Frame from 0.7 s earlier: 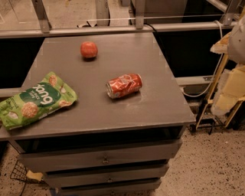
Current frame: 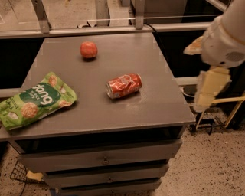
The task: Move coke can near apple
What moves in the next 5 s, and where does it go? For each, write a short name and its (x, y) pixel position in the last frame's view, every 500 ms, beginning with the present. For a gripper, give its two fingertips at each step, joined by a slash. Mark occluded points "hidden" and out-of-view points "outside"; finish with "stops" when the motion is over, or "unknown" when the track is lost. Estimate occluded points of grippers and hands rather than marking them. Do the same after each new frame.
red coke can: (124, 86) (124, 86) (124, 86) (124, 86) (124, 86) (124, 86) (124, 86) (124, 86) (124, 86) (126, 82) (127, 73)
robot gripper with yellow fingers: (184, 52)/(198, 110) (157, 57)/(179, 109) (131, 62)/(159, 107) (110, 66)/(143, 106) (106, 67)/(138, 104) (107, 68)/(138, 102) (111, 69)/(140, 101) (117, 71)/(139, 98) (122, 76)/(134, 93) (124, 72)/(135, 89) (126, 64)/(136, 81)

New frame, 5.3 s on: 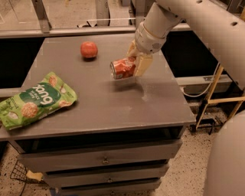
red coke can: (127, 67) (127, 58) (126, 49) (121, 45) (118, 47) (116, 49) (115, 51) (114, 52) (113, 52) (112, 51) (112, 50)
robot gripper with yellow fingers: (128, 58)/(137, 75) (128, 50)/(134, 67) (127, 42)/(132, 59) (123, 39)/(127, 56) (120, 41)/(123, 57) (118, 42)/(121, 58) (117, 44)/(121, 59) (116, 45)/(120, 60) (115, 45)/(118, 60) (113, 40)/(116, 62) (115, 34)/(120, 65)

